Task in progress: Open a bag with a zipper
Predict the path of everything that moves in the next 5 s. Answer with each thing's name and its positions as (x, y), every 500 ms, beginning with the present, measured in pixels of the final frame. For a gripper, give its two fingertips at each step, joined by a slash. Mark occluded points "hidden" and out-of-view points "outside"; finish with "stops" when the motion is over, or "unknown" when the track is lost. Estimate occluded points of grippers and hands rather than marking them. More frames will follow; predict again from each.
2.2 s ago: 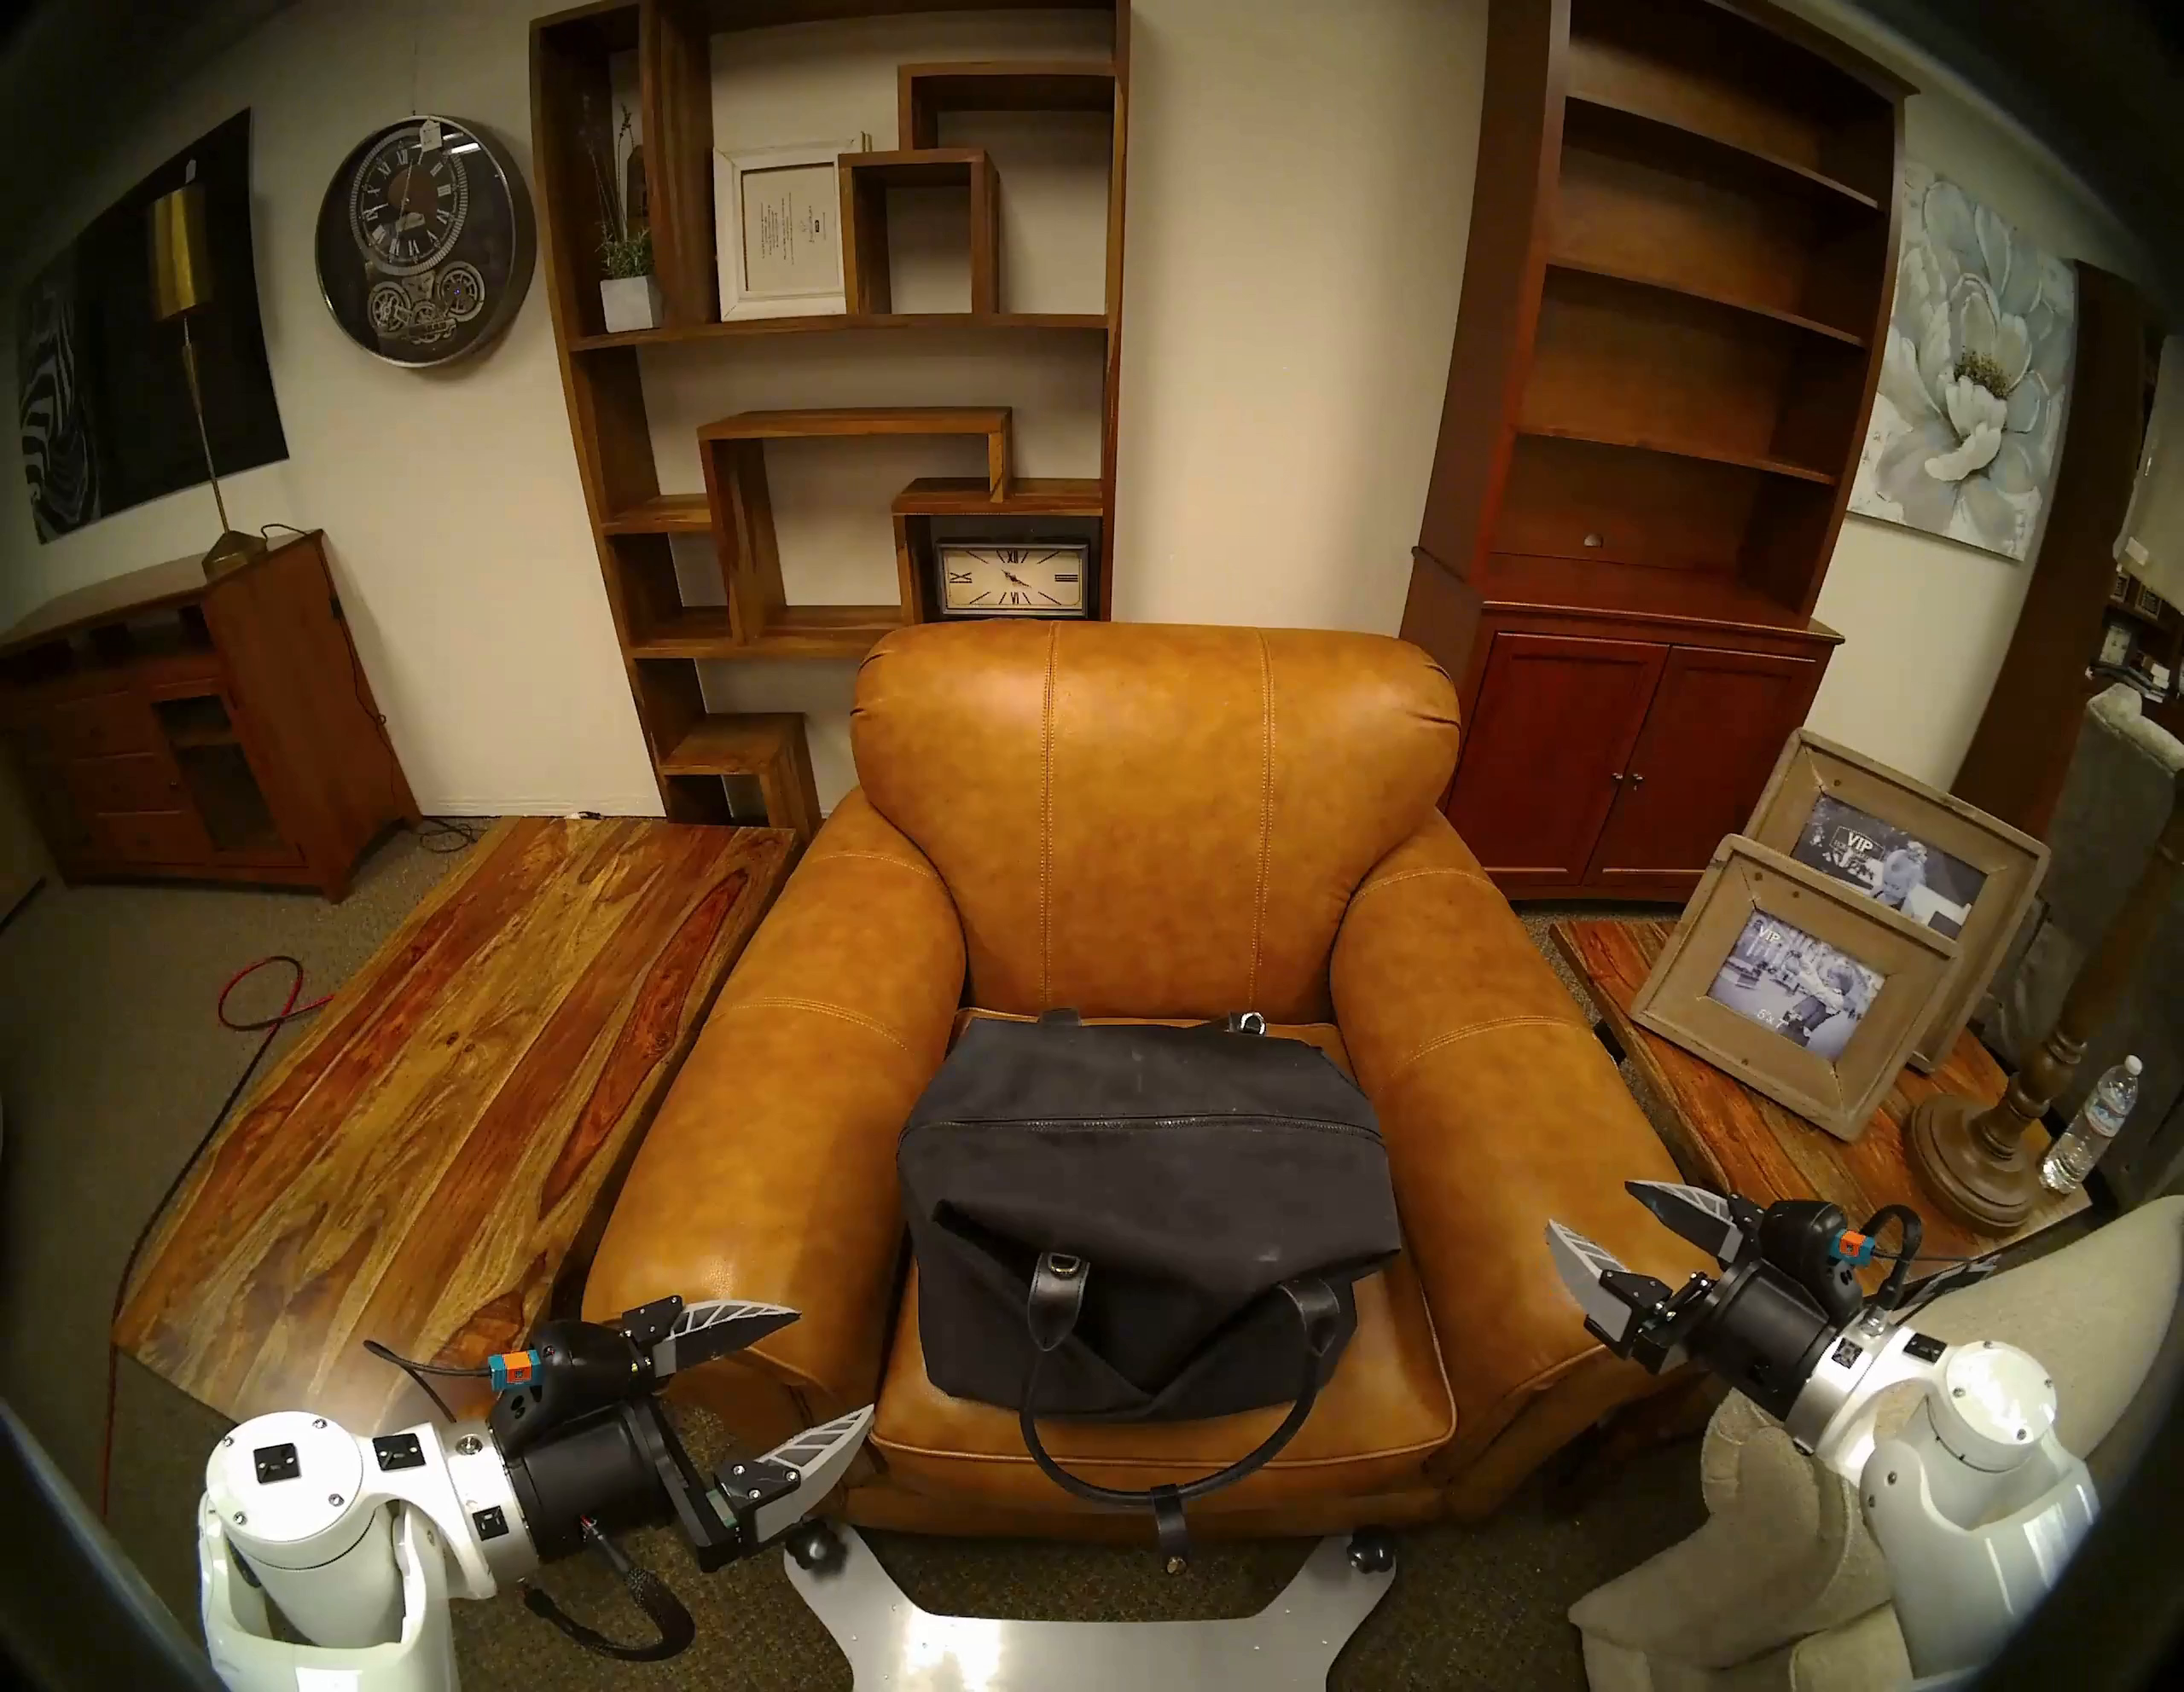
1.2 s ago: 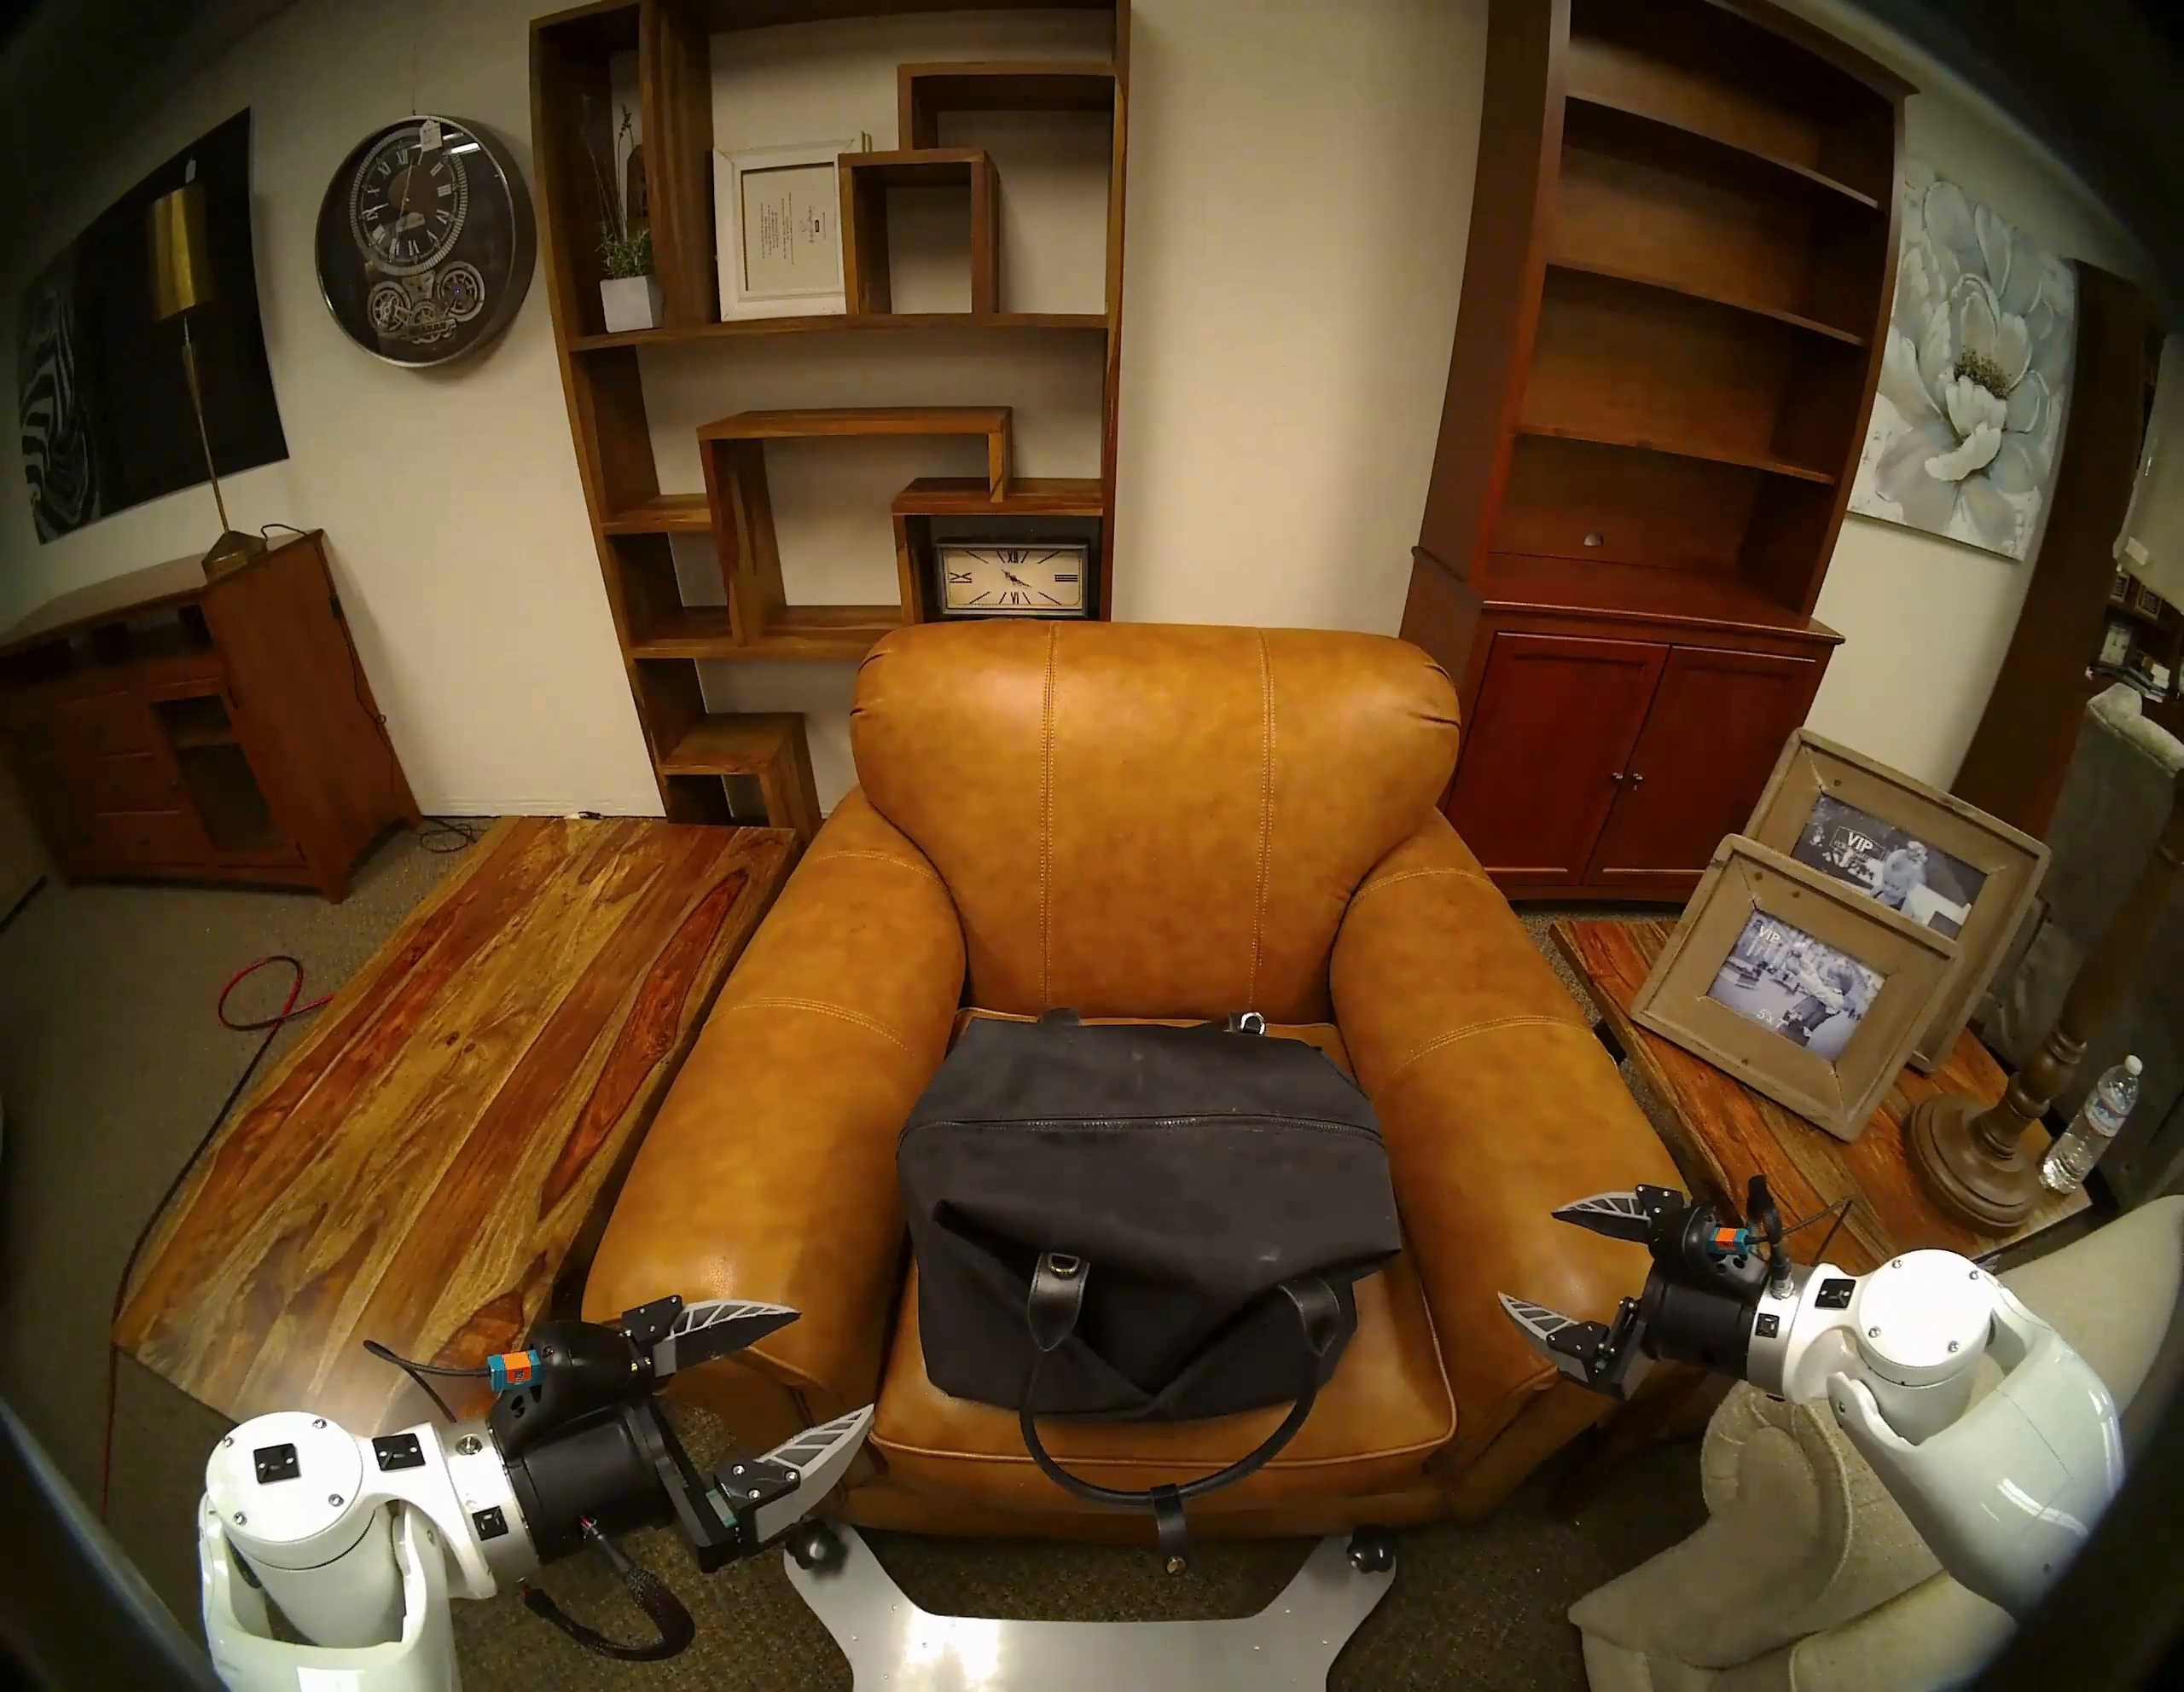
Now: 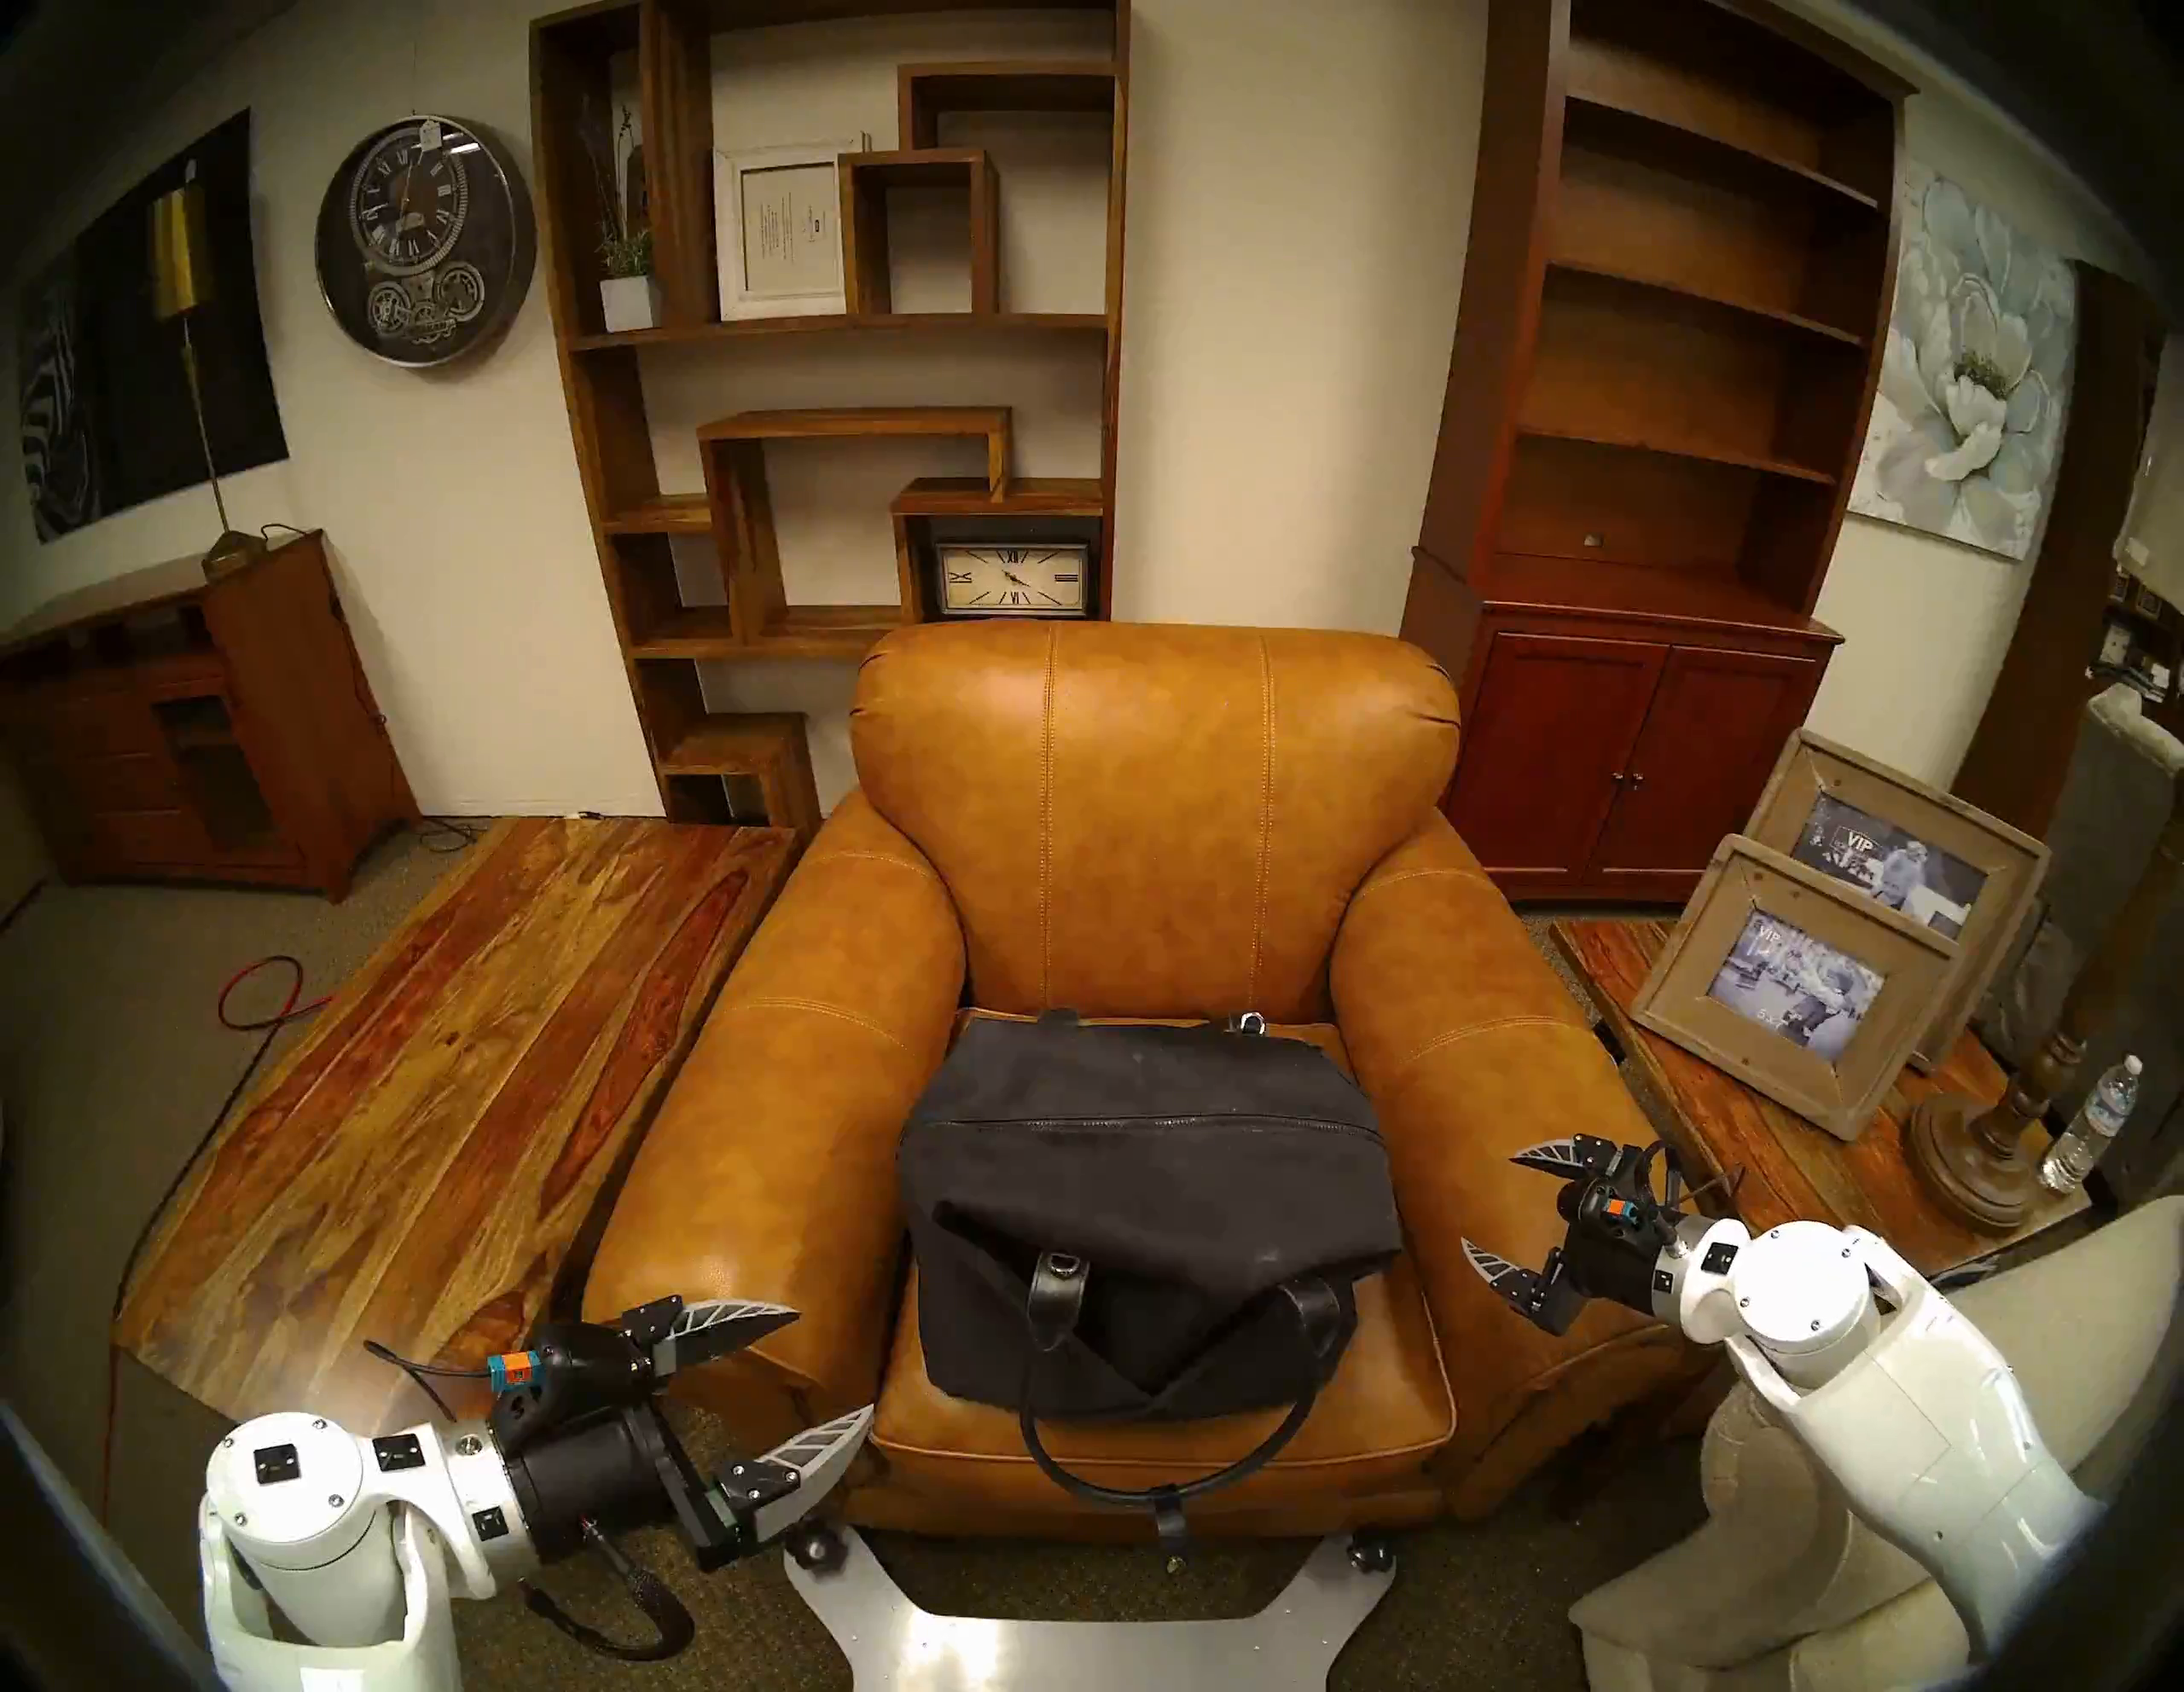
robot's right gripper: (1507, 1159)/(1460, 1239) (1471, 1145)/(1424, 1221) (1435, 1133)/(1393, 1207) (1416, 1119)/(1379, 1193) (1380, 1133)/(1353, 1210) (1367, 1127)/(1338, 1201) (1339, 1156)/(1334, 1168) (1363, 1111)/(1361, 1117) (1372, 1059)/(1371, 1062) (1378, 1063)/(1377, 1066) (1390, 1126)/(1383, 1162)

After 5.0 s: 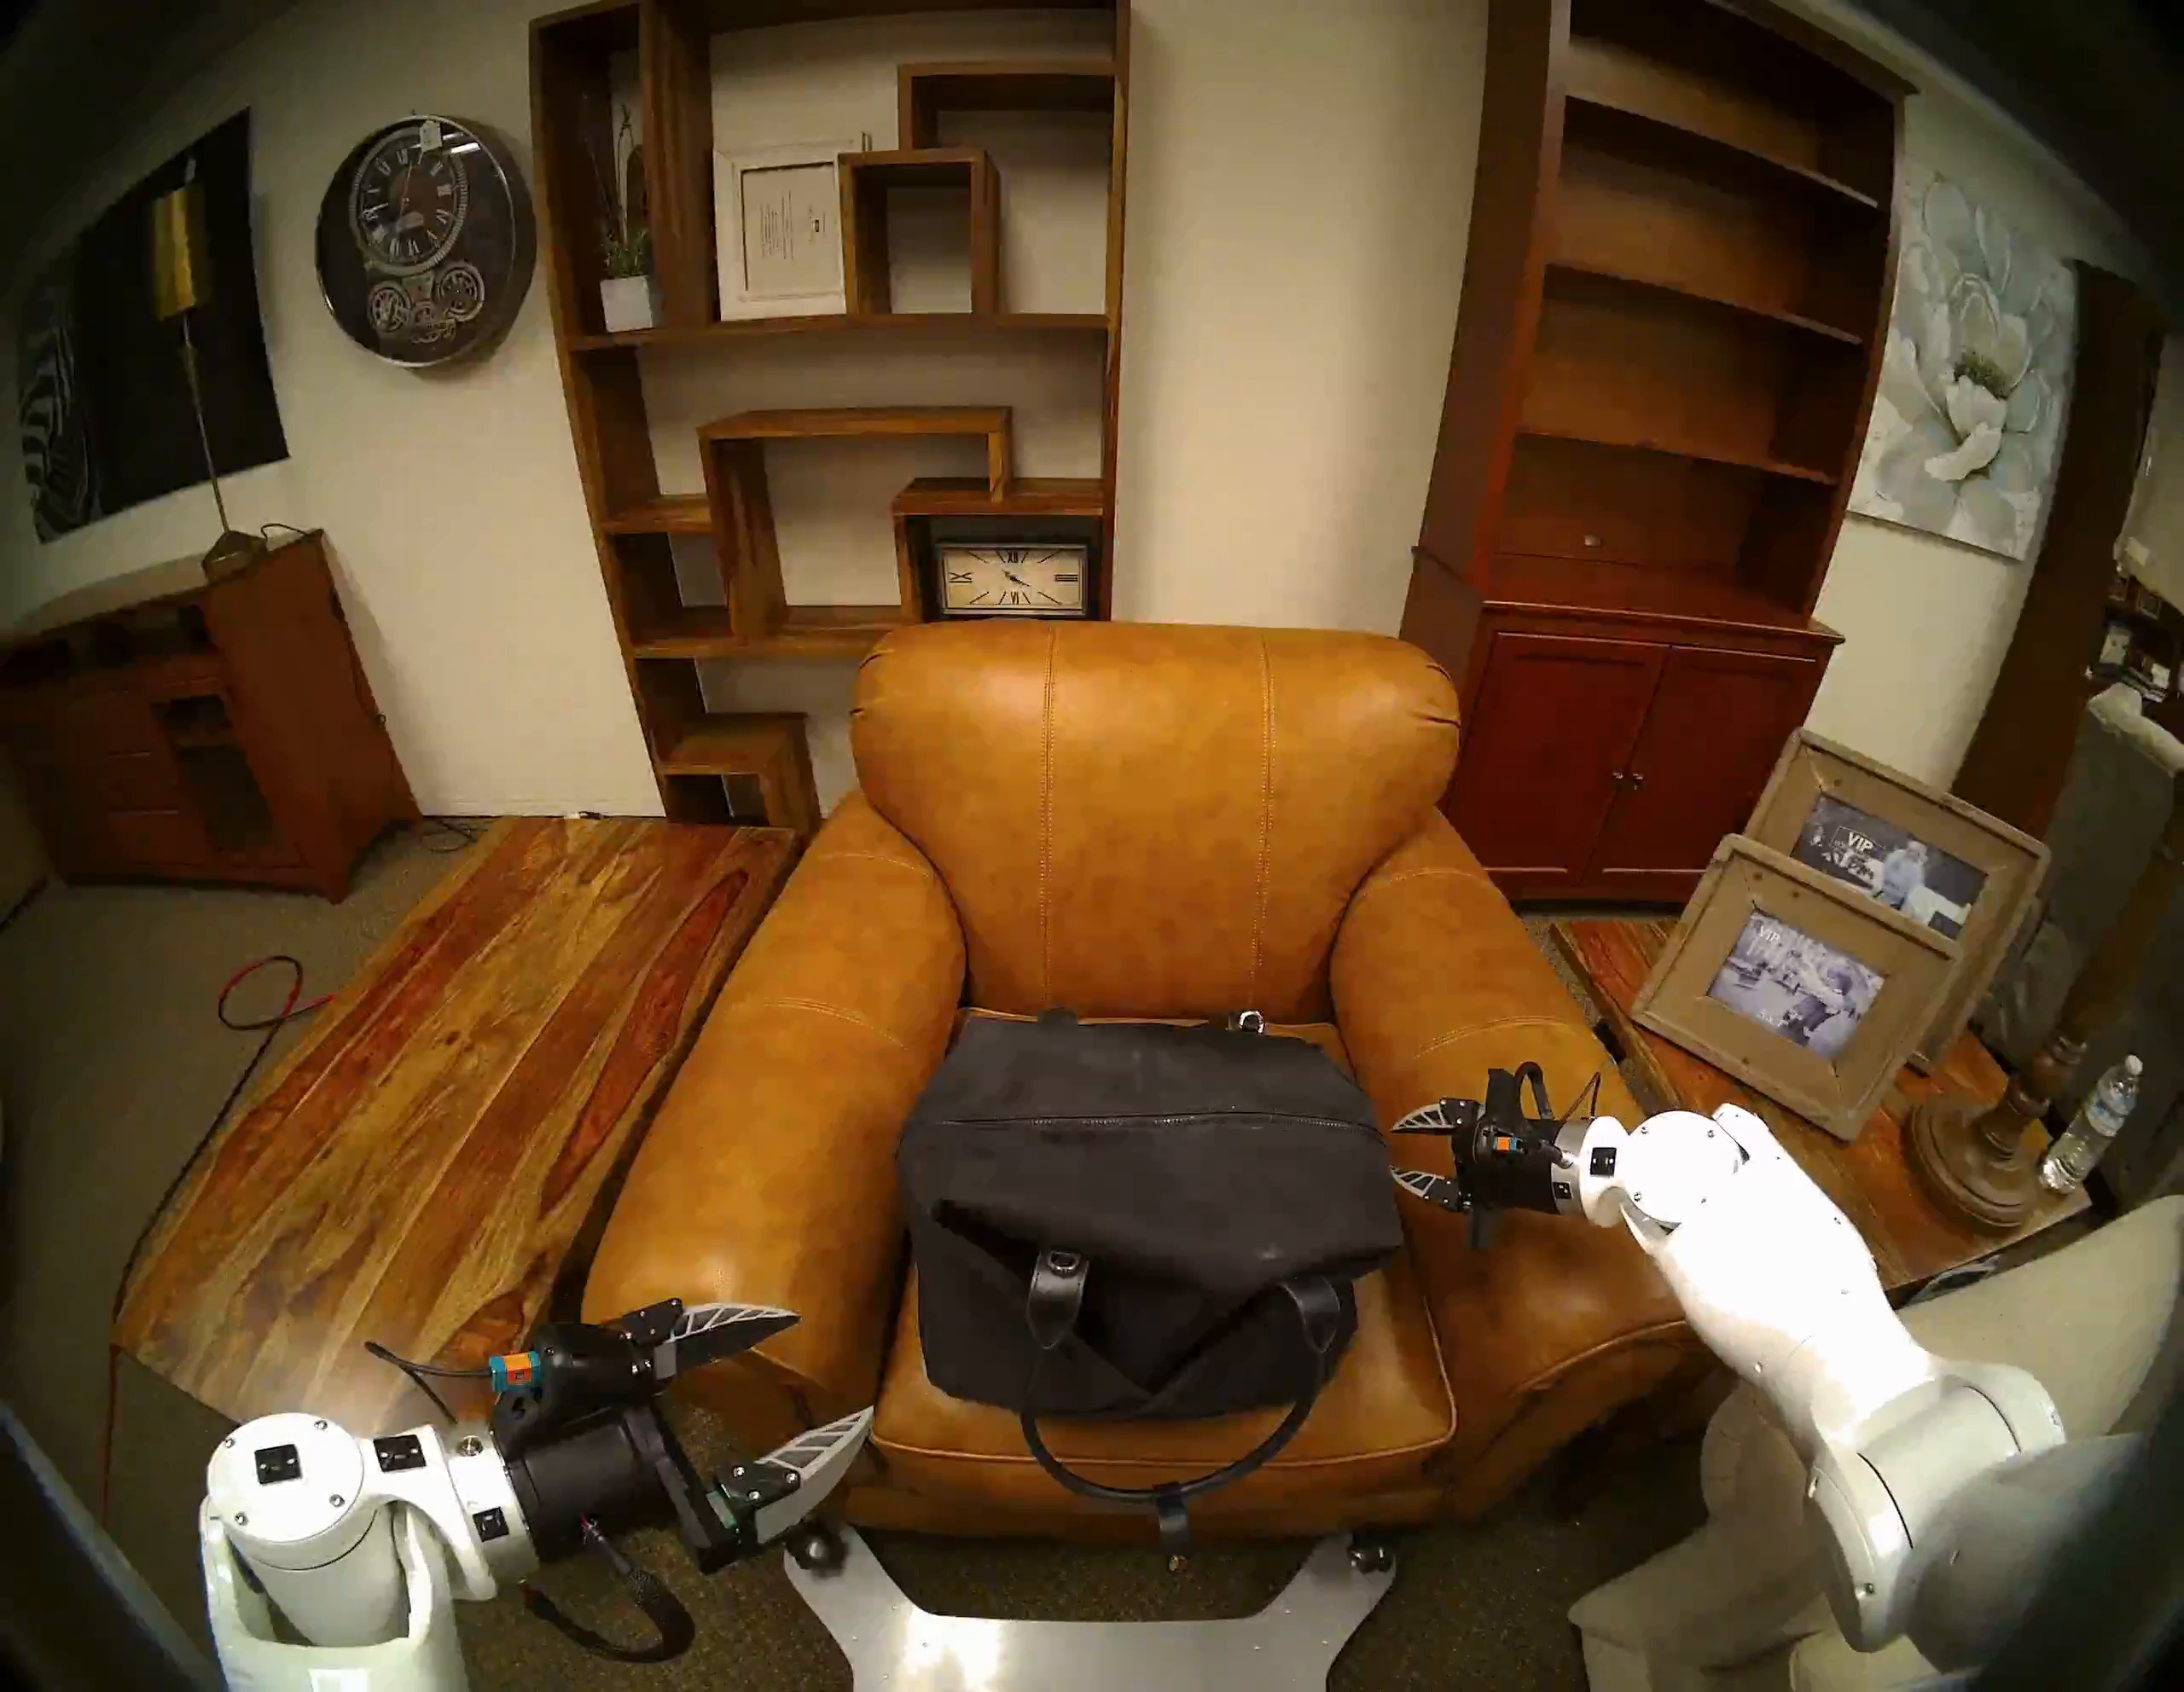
robot's right gripper: (1390, 1126)/(1383, 1162) (1362, 1145)/(1358, 1189) (1366, 1113)/(1354, 1196) (1378, 1123)/(1364, 1205) (1378, 1115)/(1364, 1198) (1378, 1115)/(1364, 1198) (1376, 1115)/(1362, 1197) (1357, 1150)/(1344, 1231) (1355, 1124)/(1337, 1203) (1355, 1122)/(1339, 1192) (1353, 1143)/(1344, 1186)

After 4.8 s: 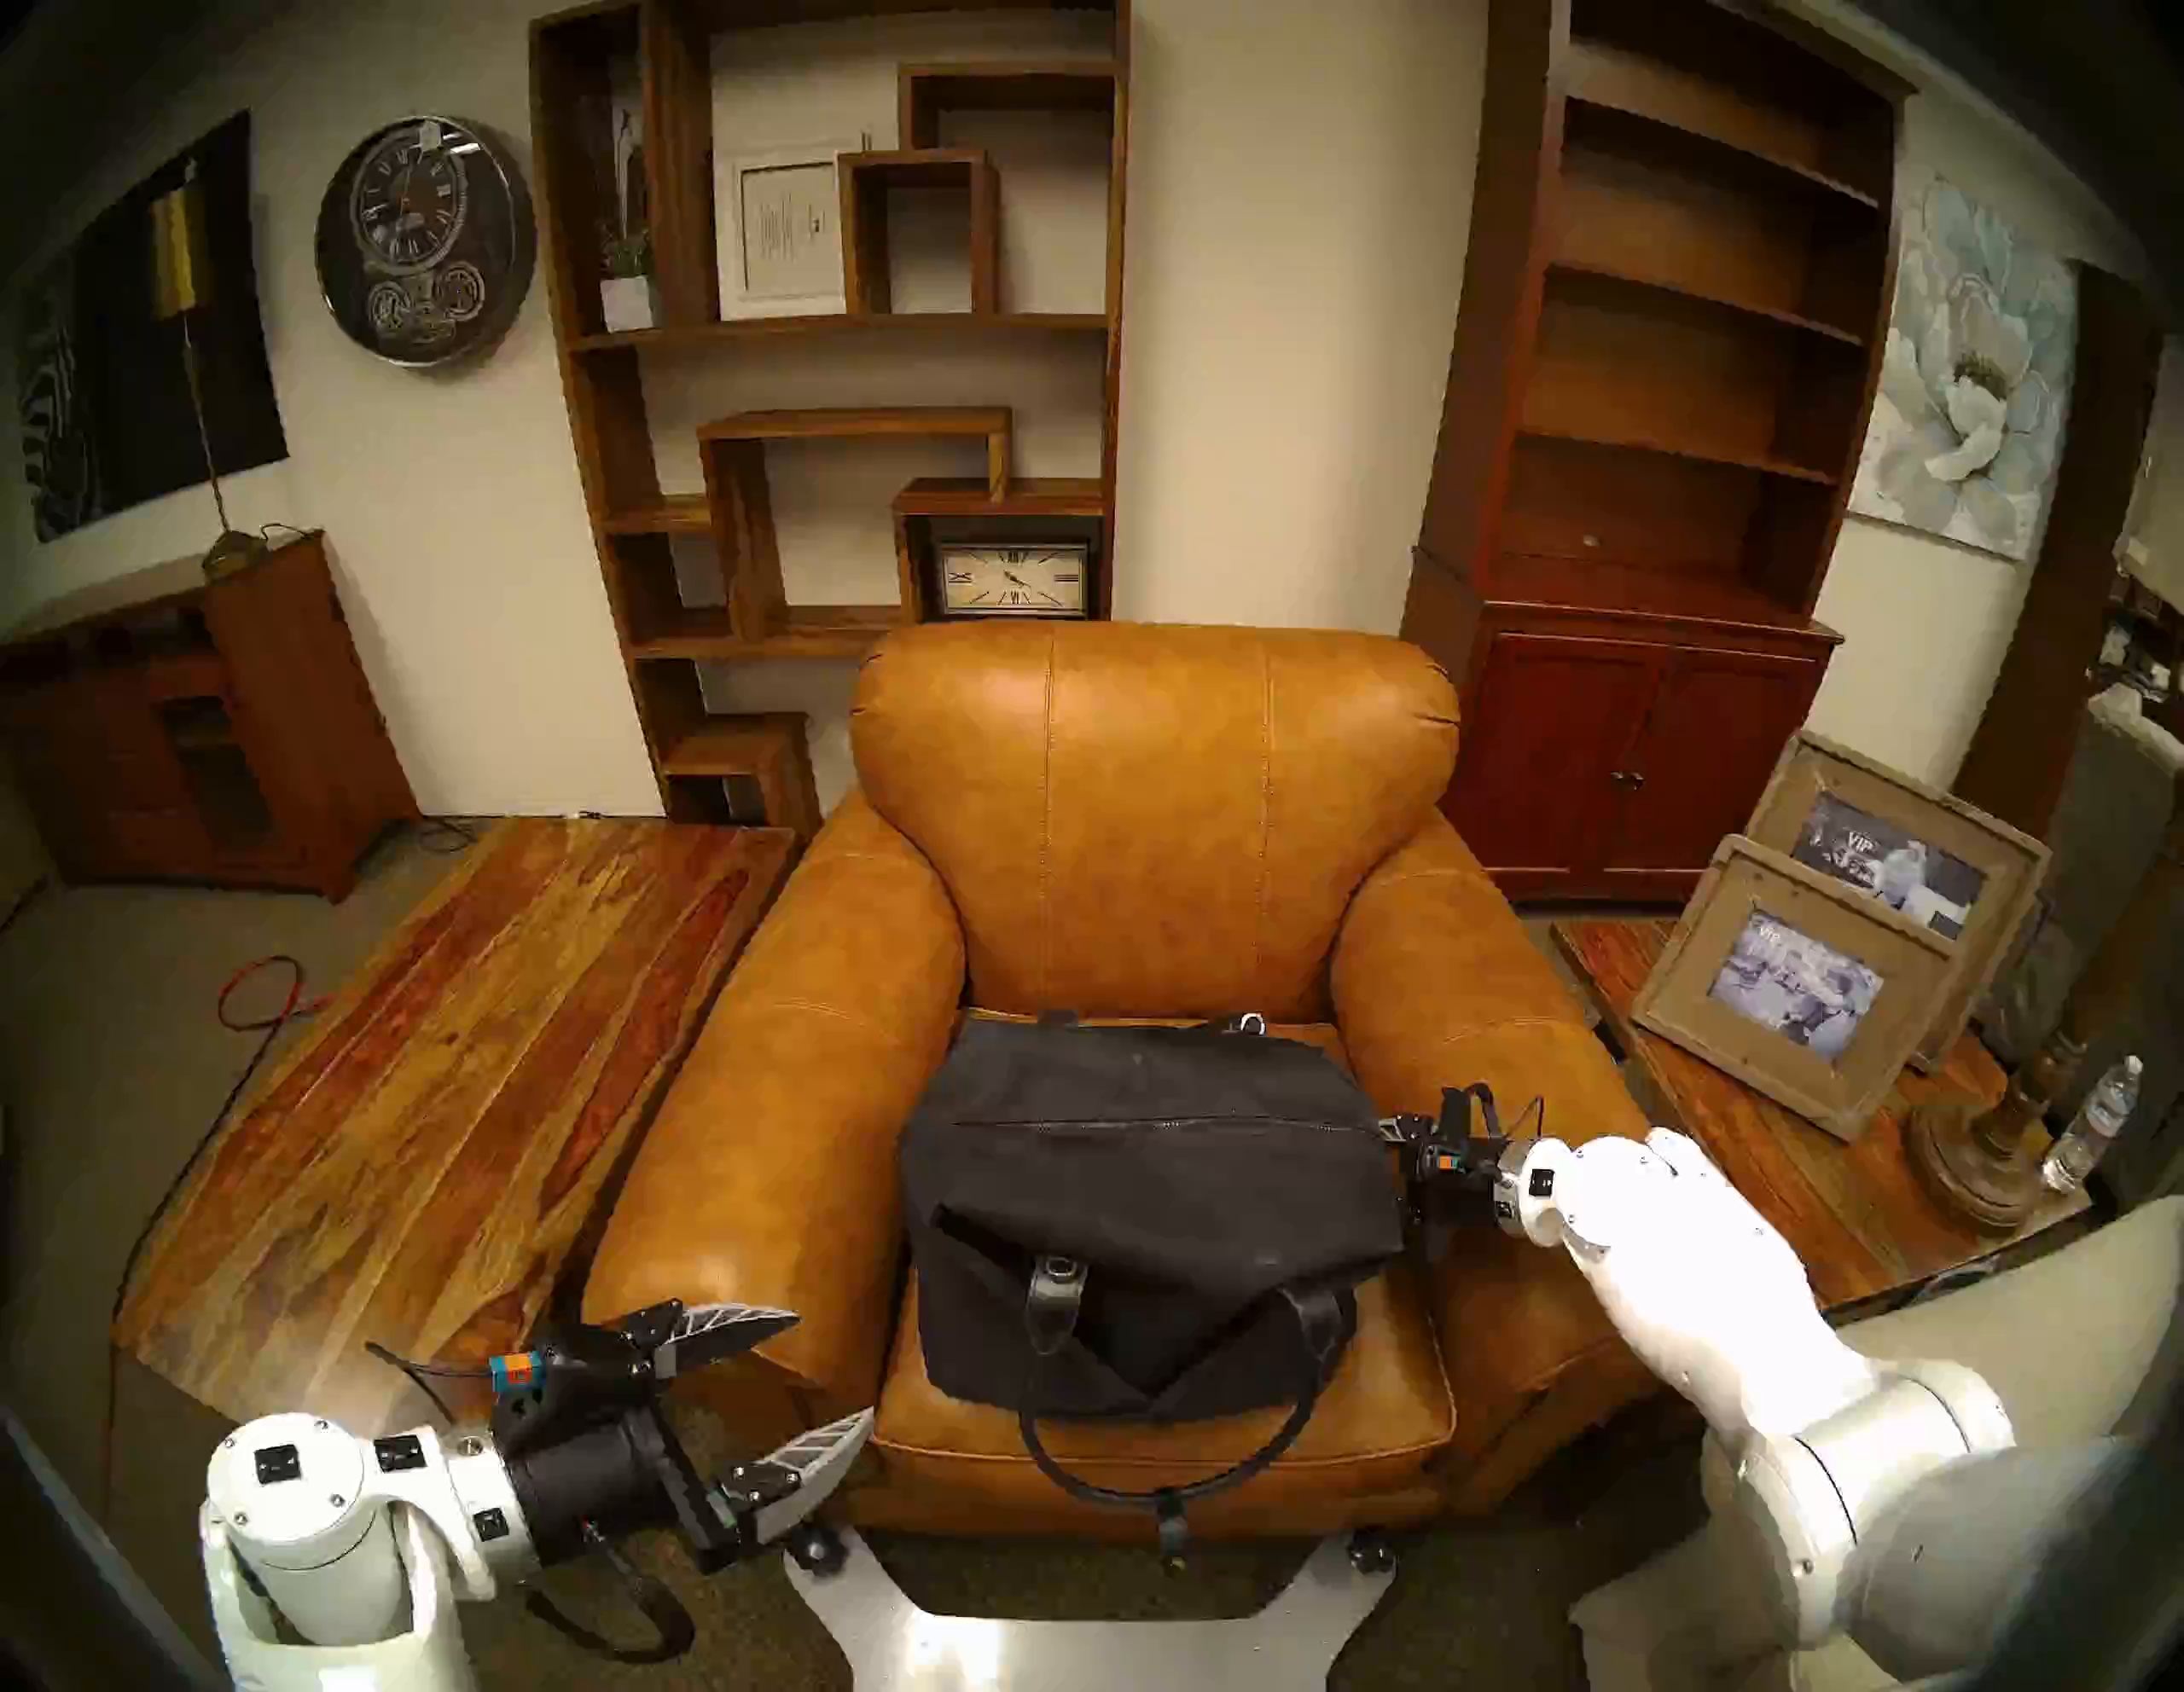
robot's right gripper: (1351, 1136)/(1341, 1185) (1362, 1161)/(1353, 1207) (1372, 1144)/(1357, 1206) (1365, 1144)/(1349, 1204) (1361, 1133)/(1346, 1181) (1357, 1145)/(1349, 1174) (1360, 1152)/(1358, 1158) (1363, 1135)/(1363, 1138) (1373, 1139)/(1373, 1142) (1387, 1135)/(1388, 1138) (1400, 1122)/(1401, 1126)

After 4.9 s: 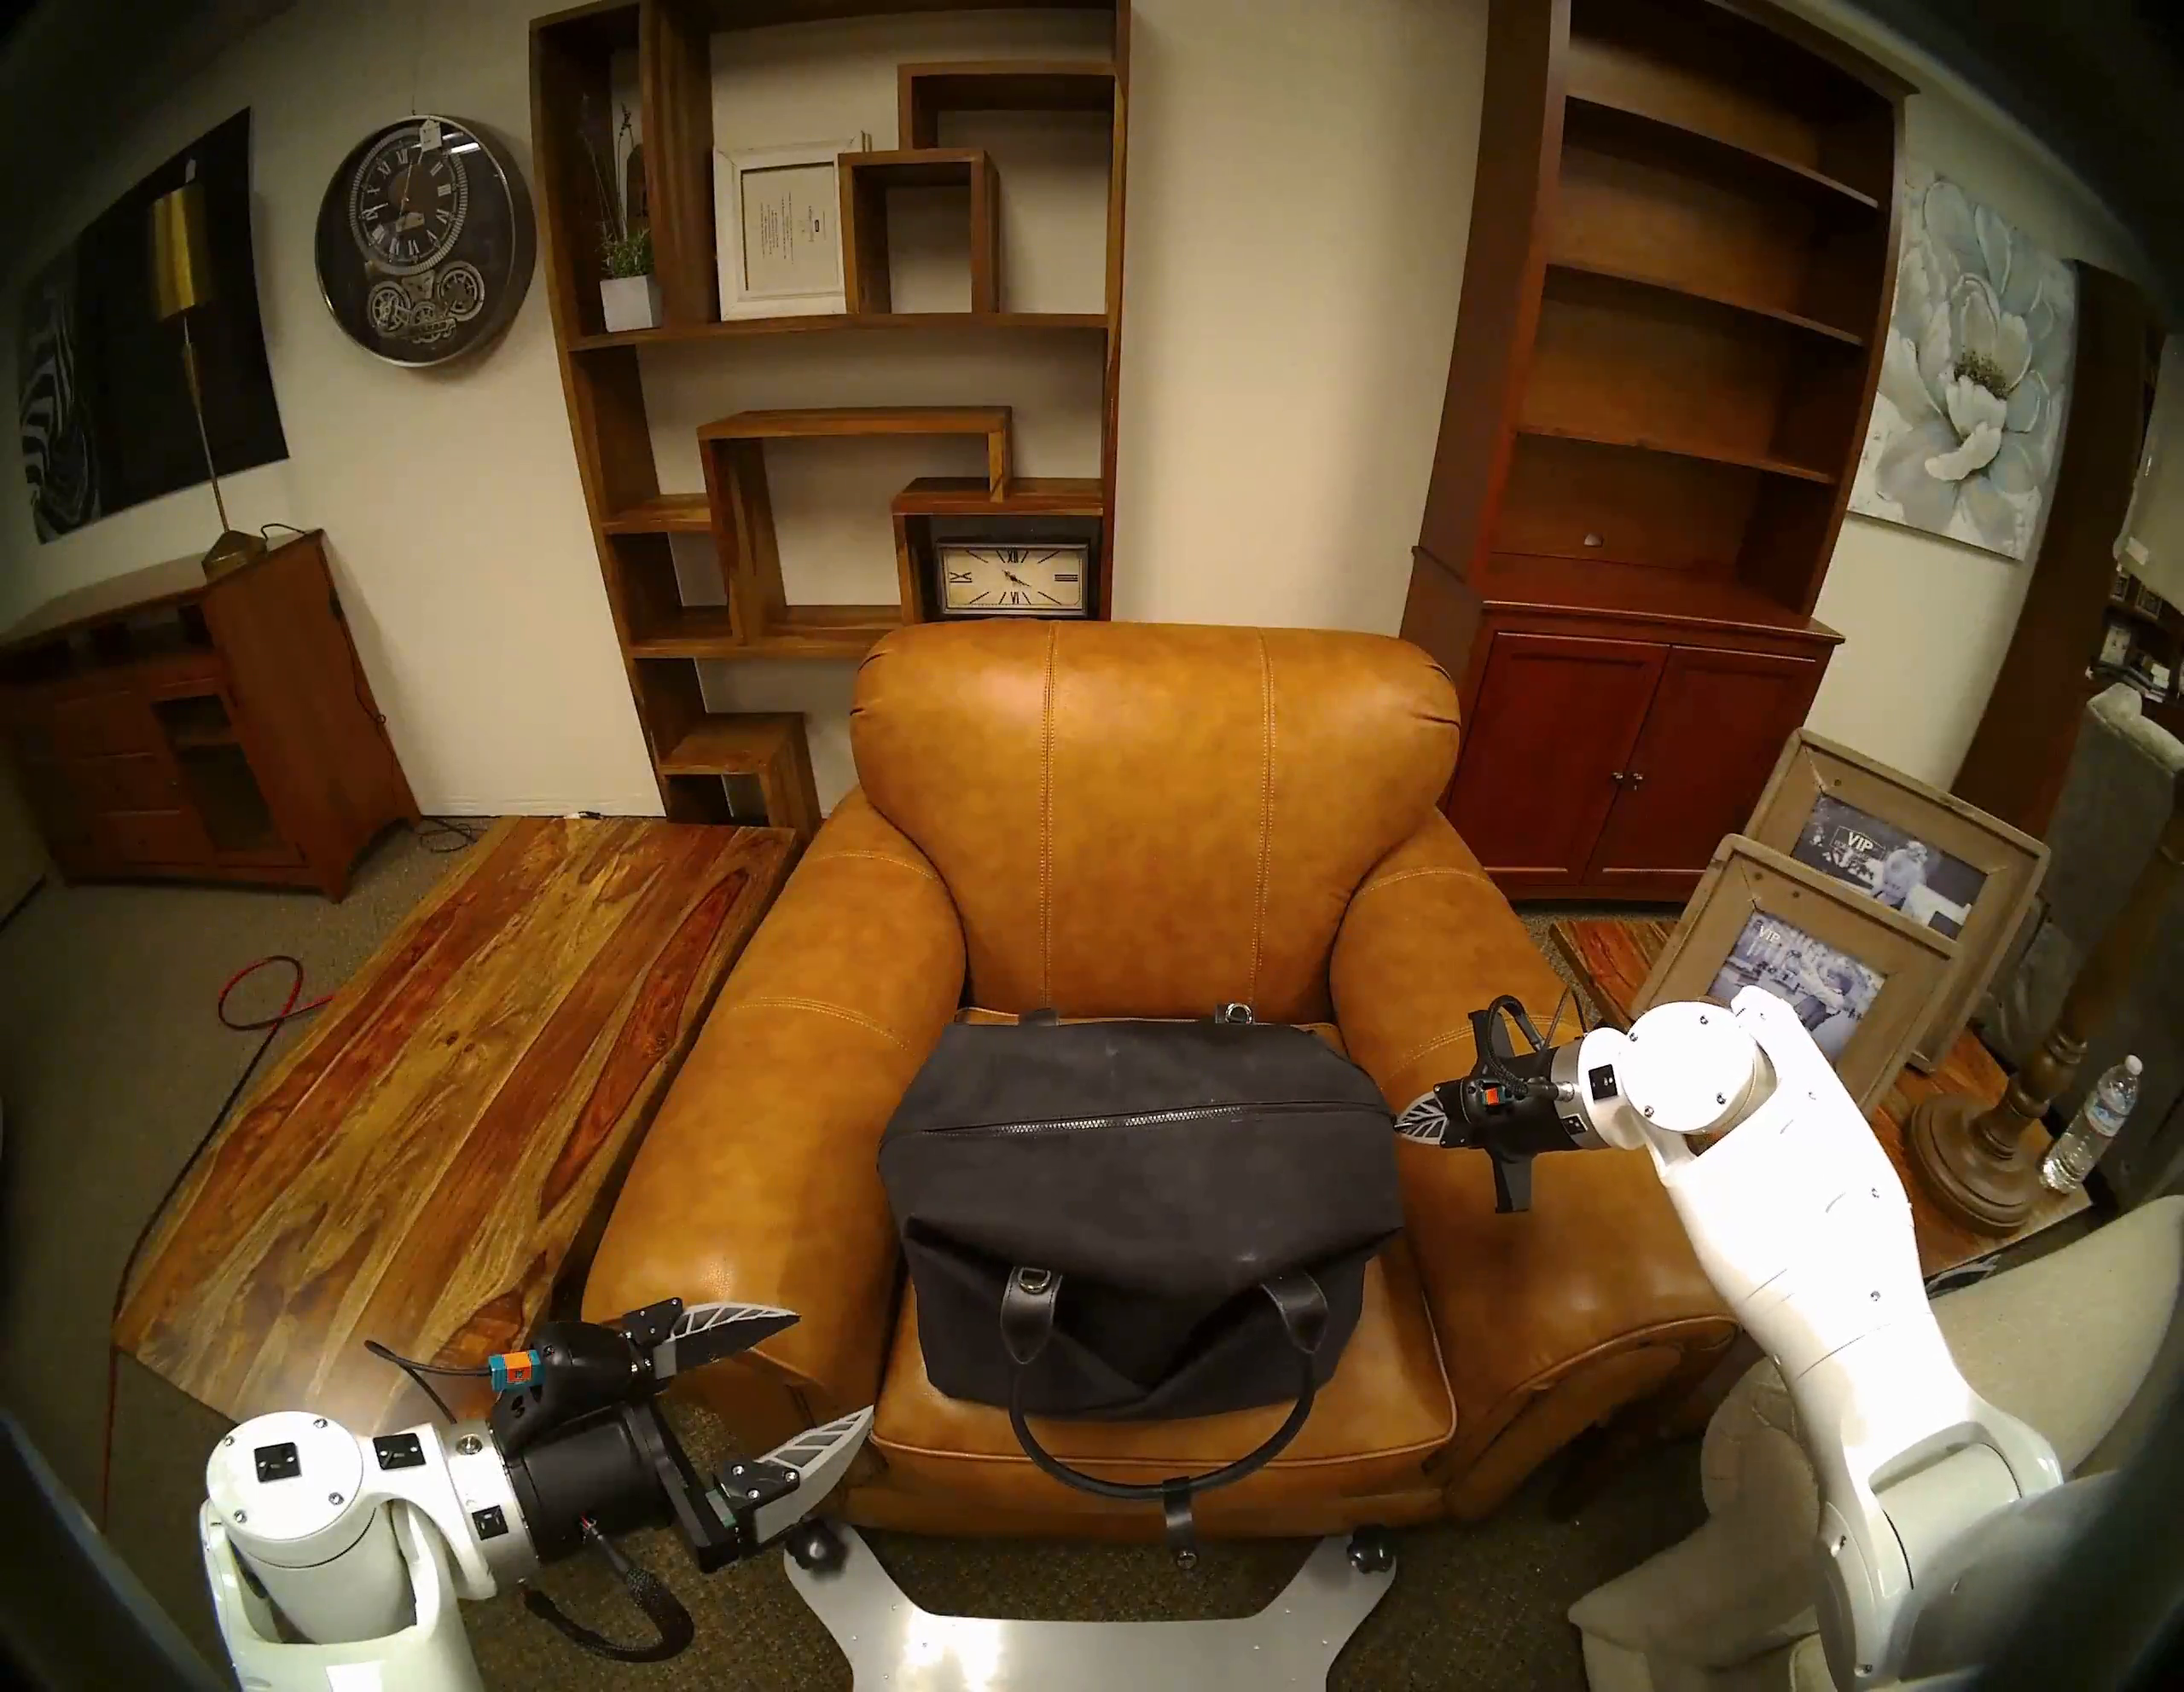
robot's right gripper: (1398, 1122)/(1398, 1126) (1412, 1126)/(1412, 1130) (1440, 1160)/(1439, 1164) (1390, 1130)/(1389, 1133) (1332, 1095)/(1331, 1098) (1260, 1062)/(1258, 1064) (1196, 1051)/(1195, 1054) (1155, 1053)/(1154, 1056) (1150, 1056)/(1150, 1060) (1082, 1074)/(1081, 1077) (1018, 1075)/(1018, 1078)

